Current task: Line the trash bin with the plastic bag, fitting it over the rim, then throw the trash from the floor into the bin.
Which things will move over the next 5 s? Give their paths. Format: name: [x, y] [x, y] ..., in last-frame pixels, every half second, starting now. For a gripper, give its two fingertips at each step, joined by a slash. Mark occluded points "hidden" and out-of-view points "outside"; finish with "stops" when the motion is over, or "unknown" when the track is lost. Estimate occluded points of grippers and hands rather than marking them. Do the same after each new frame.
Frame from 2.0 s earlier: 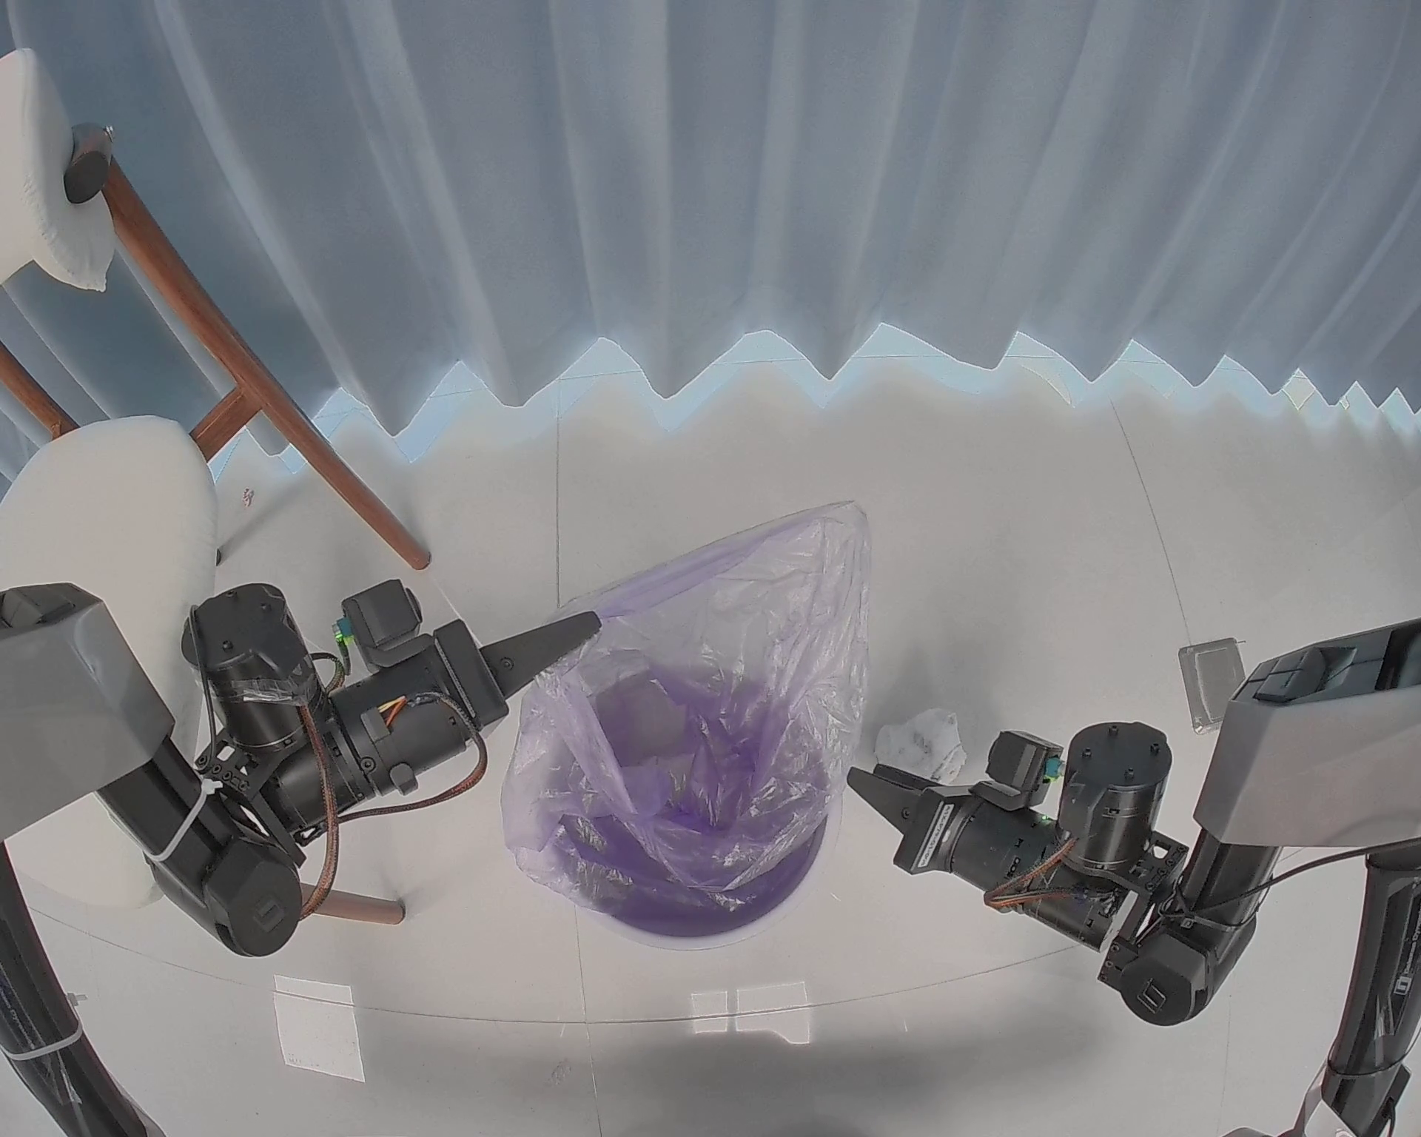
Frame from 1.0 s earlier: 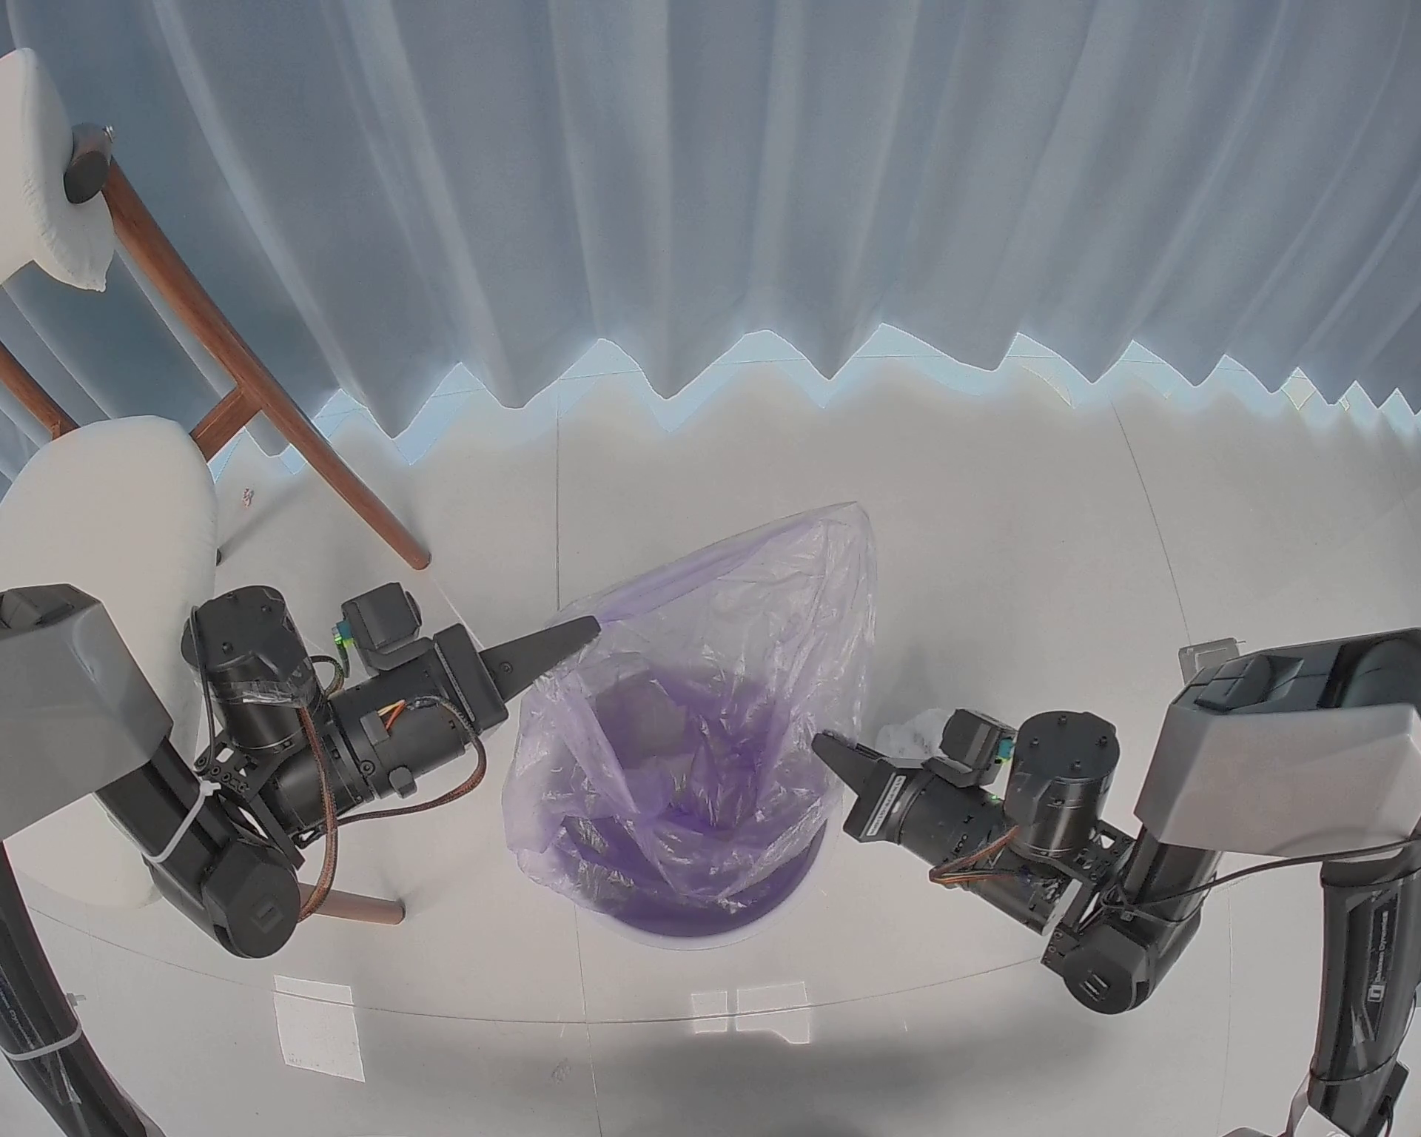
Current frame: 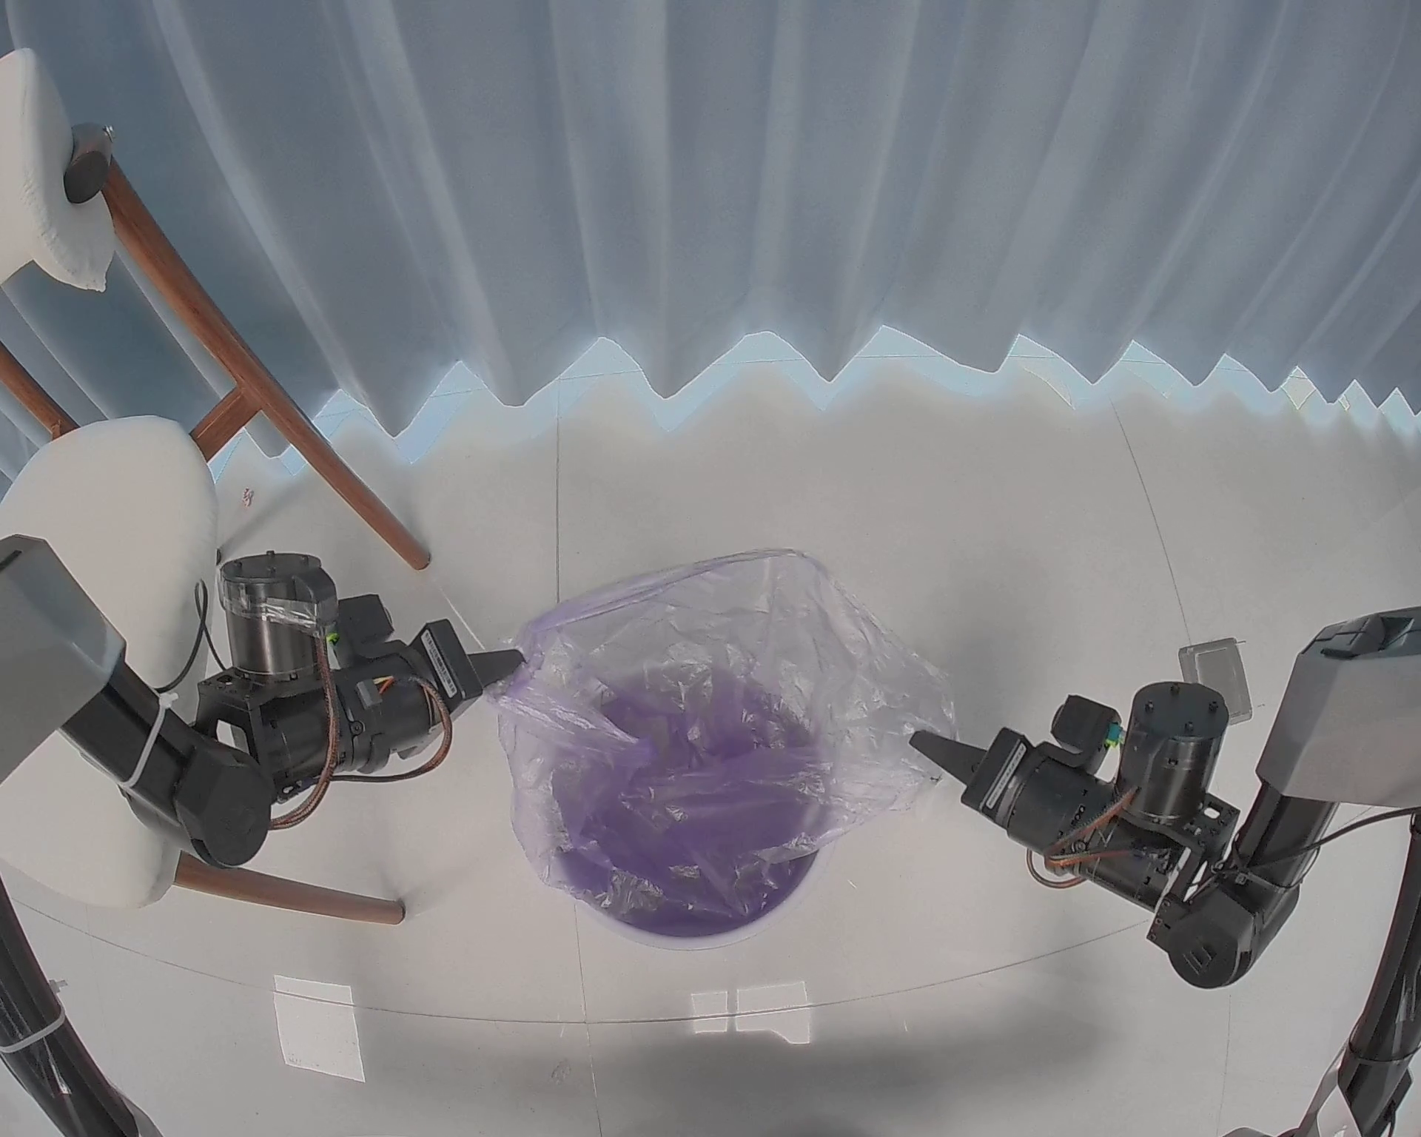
purple plastic bag: [706, 735] [700, 730] [693, 734] [688, 764] [685, 750] [681, 740] [677, 741] [676, 751] [680, 756] [682, 742] [683, 745]
robot's left gripper: [518, 661]/[521, 659] [515, 608]/[518, 605] [493, 643]/[496, 640] [507, 679]/[510, 677] [484, 706]/[534, 655] [444, 627]/[492, 567] [433, 634]/[489, 592] [452, 659]/[469, 630] [471, 700]/[487, 670] [489, 692]/[507, 676] [435, 669]/[447, 620]
robot's right gripper: [920, 745]/[924, 748] [914, 642]/[917, 645] [914, 661]/[917, 664] [920, 715]/[923, 718] [901, 699]/[949, 751] [946, 737]/[986, 788] [985, 726]/[1019, 773] [1018, 688]/[1040, 741] [1022, 682]/[1043, 735] stops

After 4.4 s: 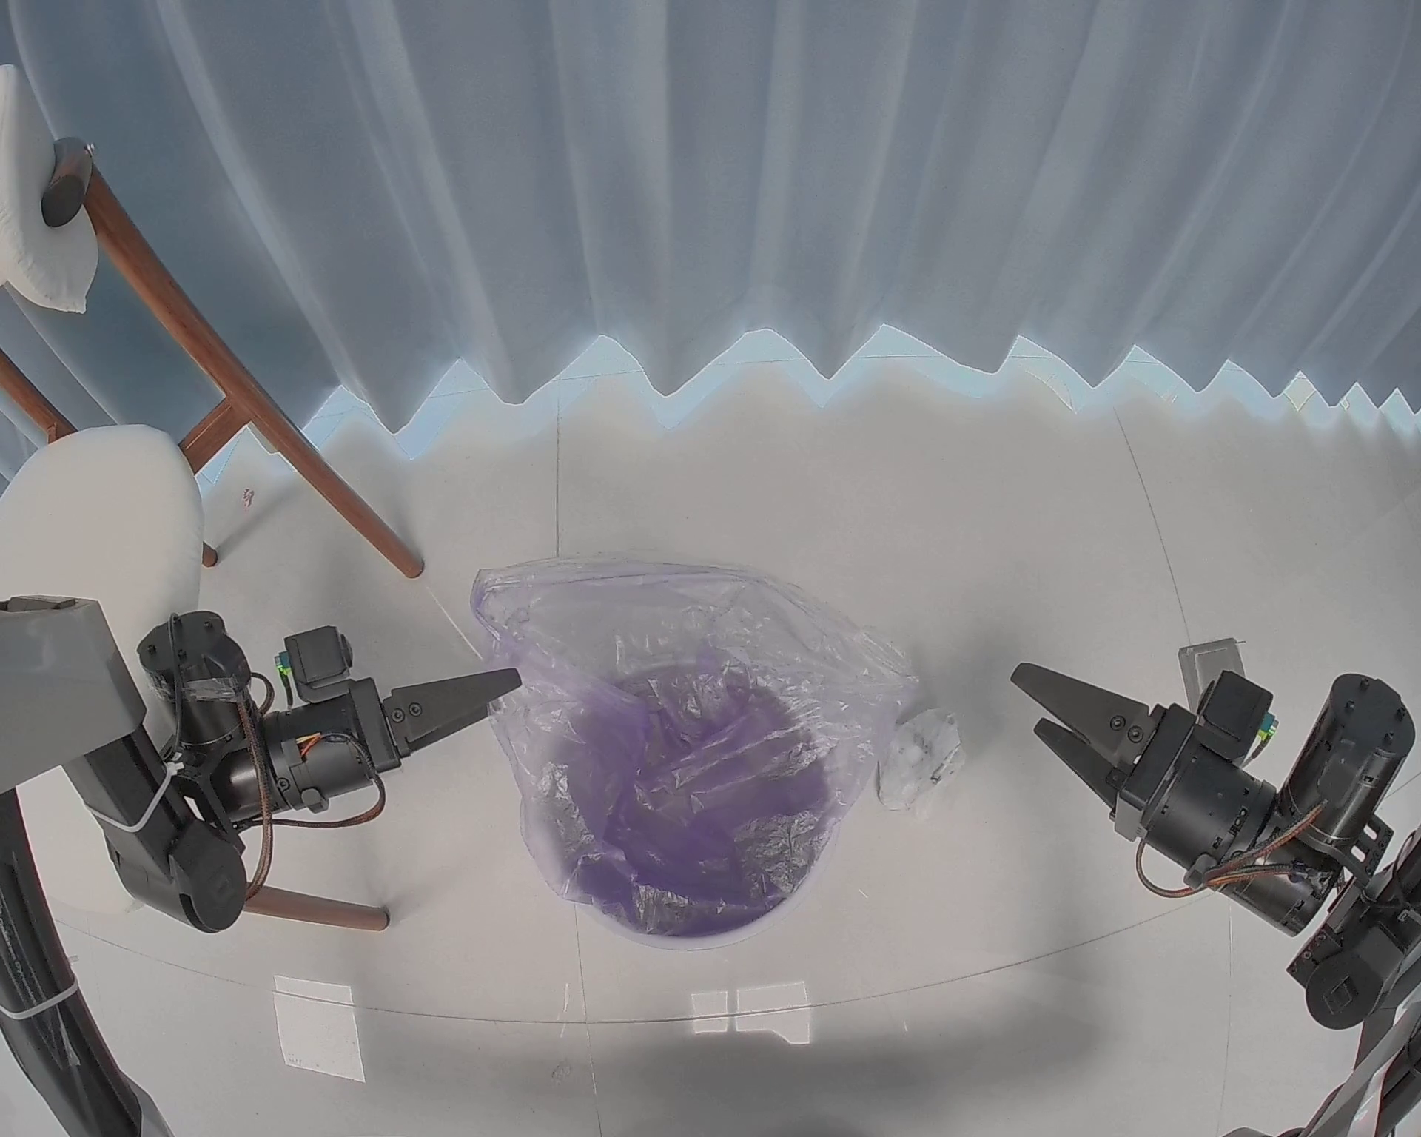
purple plastic bag: [682, 742] [682, 744] [683, 746] [684, 749] [687, 750] [687, 750] [678, 755] [664, 766] [655, 770] stops
robot's left gripper: [494, 699]/[511, 680] [433, 650]/[442, 614] [459, 681]/[536, 615] [489, 650]/[614, 615] [545, 674]/[665, 640] [572, 678]/[578, 677] [509, 775]/[515, 774] [485, 837]/[491, 836] [475, 825]/[481, 824] [487, 880]/[493, 880] [482, 891]/[487, 891]
robot's right gripper: [1022, 682]/[1043, 736] [1026, 679]/[1047, 733] [1031, 672]/[1052, 727] [1031, 673]/[1053, 728] [1027, 677]/[1050, 733] [1025, 679]/[1049, 734] [1023, 683]/[1048, 737] [960, 723]/[987, 776] [810, 754]/[878, 820] [727, 704]/[814, 781] [793, 807]/[799, 811]

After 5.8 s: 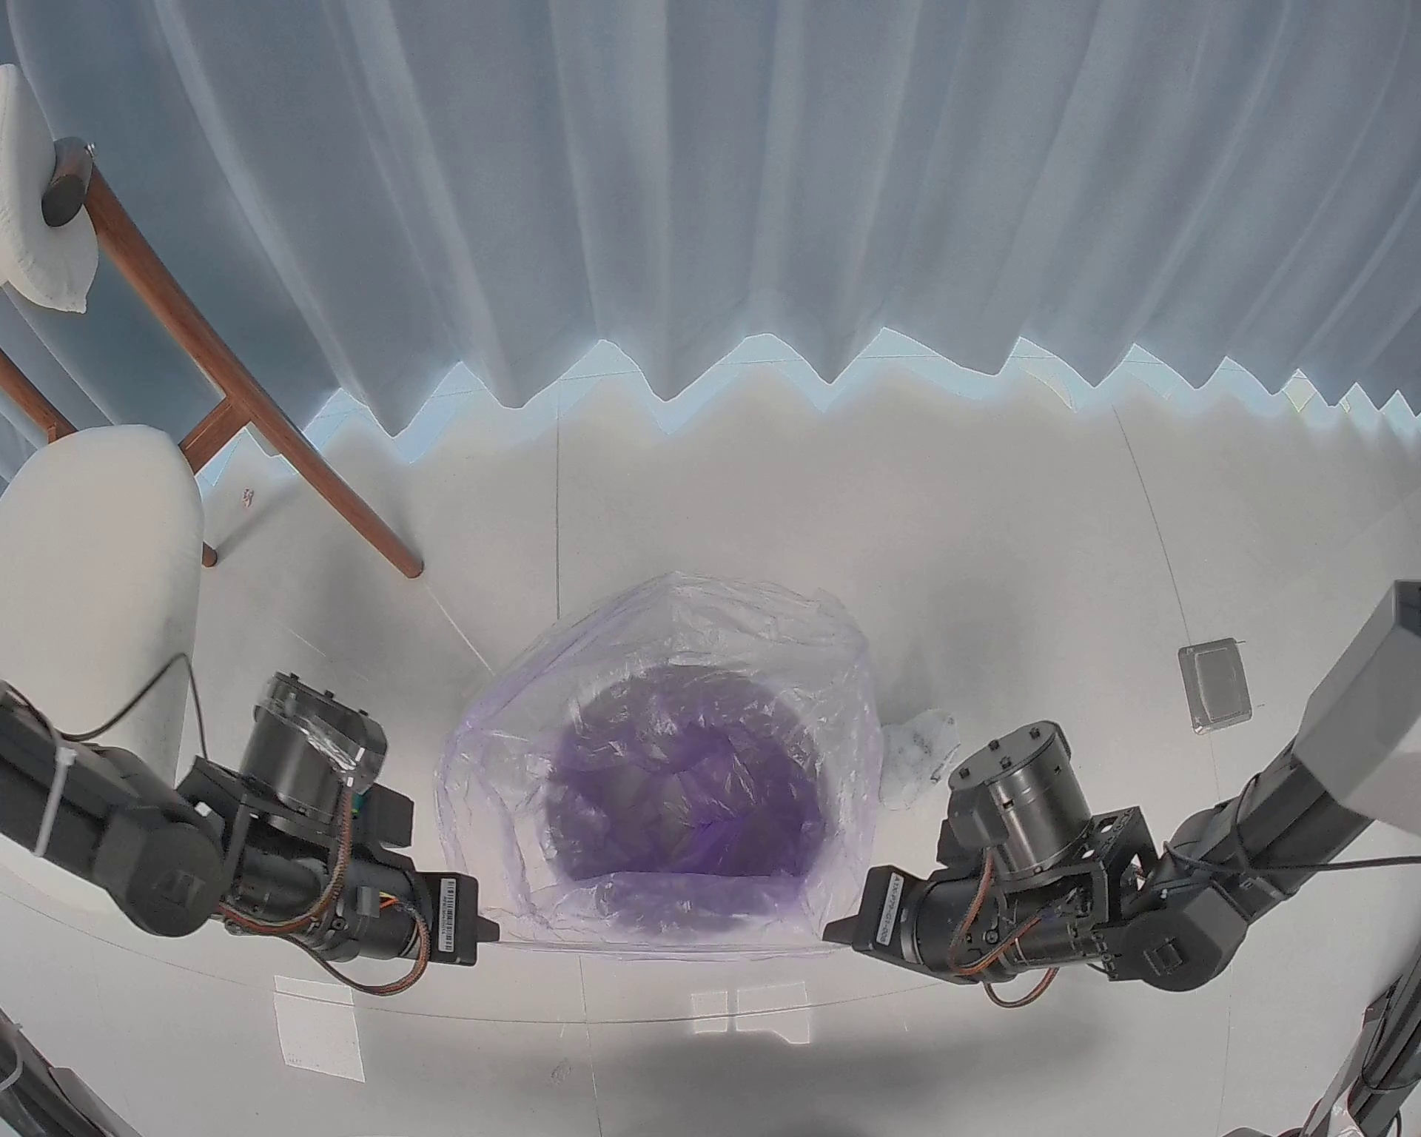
purple plastic bag: [671, 777] [677, 815] [686, 839] [693, 849] [695, 844] [695, 844] [695, 844] [695, 844] [696, 842] stops
robot's left gripper: [490, 931]/[495, 931] [500, 981]/[505, 981] [502, 970]/[507, 971] [483, 975]/[529, 980] [444, 956]/[543, 988] [443, 871]/[547, 920] [446, 545]/[558, 564] [498, 346]/[597, 322] [496, 696]/[591, 803] [522, 777]/[608, 870] [563, 781]/[568, 785]
robot's right gripper: [836, 933]/[841, 935] [835, 974]/[841, 975] [853, 947]/[859, 948] [817, 939]/[888, 946] [797, 984]/[899, 995] [798, 996]/[898, 1002] [816, 966]/[911, 976] [831, 942]/[926, 952] [852, 912]/[949, 921] [859, 906]/[955, 916] [869, 897]/[974, 862]

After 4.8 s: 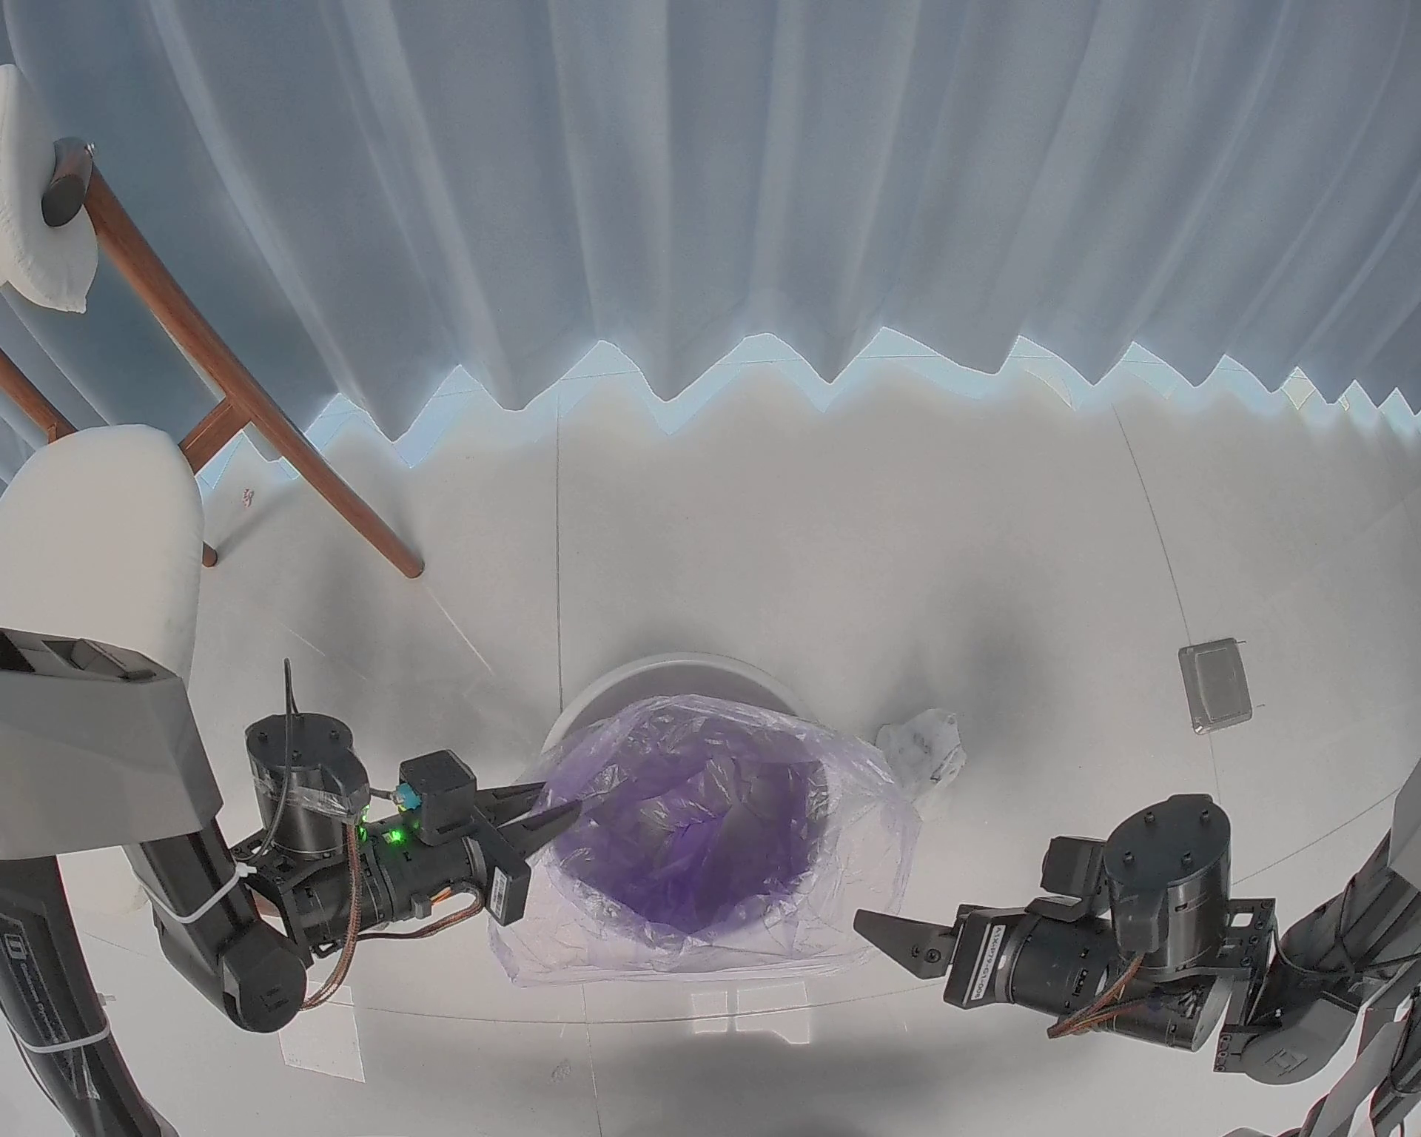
purple plastic bag: [697, 839] [698, 821] [699, 803] [698, 786] [692, 776] [686, 766] [685, 785] [684, 804] [687, 816] [693, 823] [695, 828]
robot's left gripper: [559, 789]/[577, 806] [564, 773]/[569, 777] [563, 759]/[568, 763] [586, 679]/[589, 680] [533, 613]/[534, 612] [539, 623]/[540, 620] [533, 636]/[533, 633] [540, 670]/[540, 667] [537, 698]/[538, 695] [536, 699]/[537, 696] [524, 705]/[525, 704]
robot's right gripper: [865, 922]/[965, 919] [850, 821]/[954, 784] [898, 727]/[904, 726] [880, 658]/[883, 660] [901, 594]/[902, 598] [913, 589]/[914, 592] [900, 626]/[901, 629] [886, 683]/[888, 686] [883, 724]/[886, 727] [885, 709]/[919, 757] [885, 764]/[931, 805]

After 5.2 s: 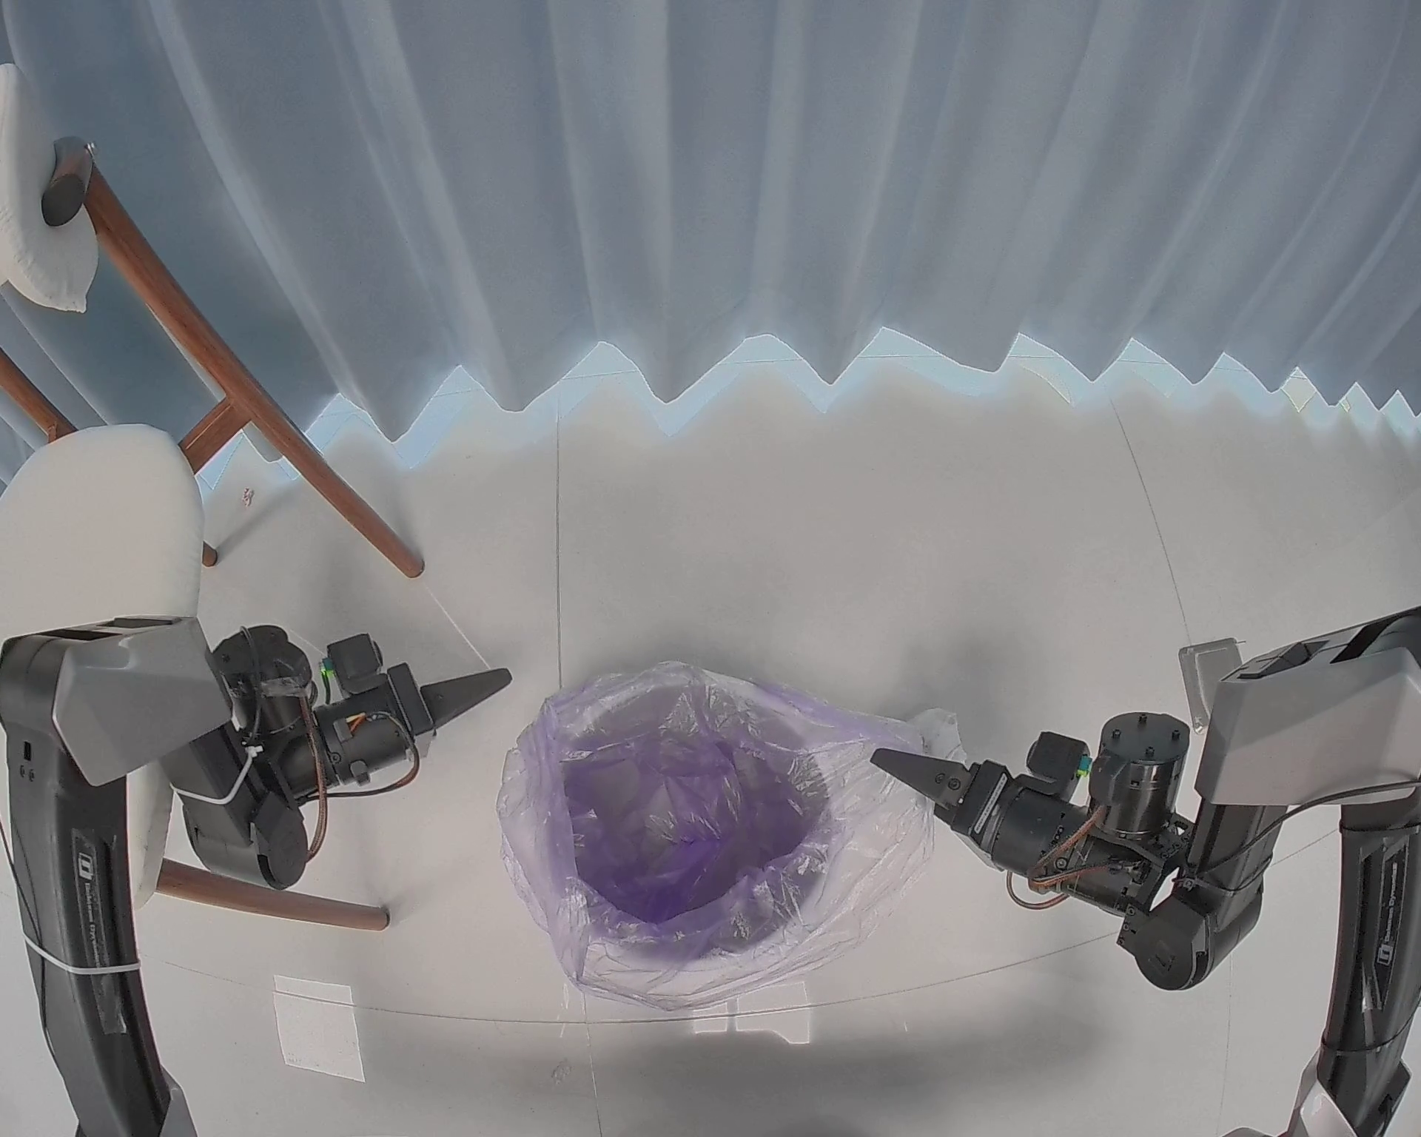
robot's left gripper: [504, 677]/[505, 675] [517, 634]/[517, 632] [557, 612]/[558, 609] [530, 683]/[535, 684] [465, 713]/[591, 768] [506, 769]/[630, 819] [541, 800]/[593, 818] [470, 855]/[475, 857] [463, 846]/[468, 847] [491, 860]/[496, 861] [505, 832]/[510, 833]
robot's right gripper: [882, 764]/[927, 806] [871, 746]/[915, 785] [870, 752]/[920, 784] [863, 765]/[916, 795] [857, 800]/[915, 827] [860, 811]/[920, 839] [859, 812]/[919, 839] [861, 806]/[920, 835] [864, 791]/[922, 821] [875, 742]/[924, 783] [877, 709]/[912, 761]

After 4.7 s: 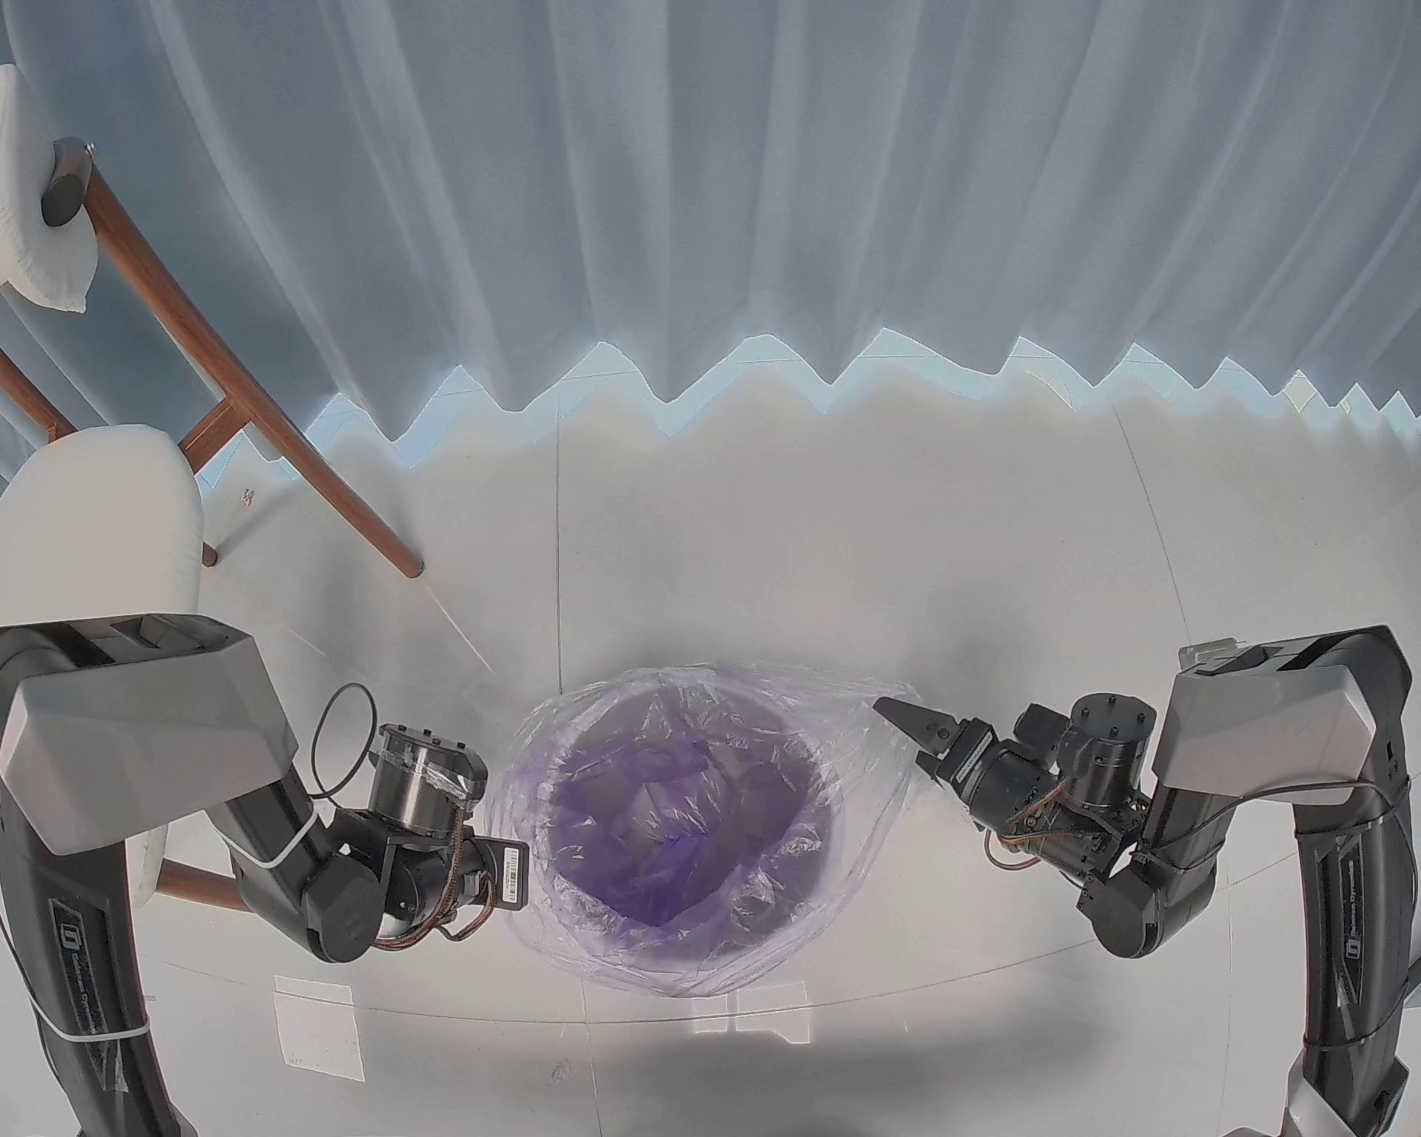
robot's left gripper: [494, 853]/[499, 854] [506, 793]/[511, 793] [467, 720]/[472, 721] [471, 820]/[476, 821] [495, 786]/[513, 785] [427, 856]/[518, 855] [433, 864]/[522, 861] [440, 865]/[528, 863] [414, 833]/[503, 834] [386, 774]/[470, 792] [351, 668]/[430, 687]

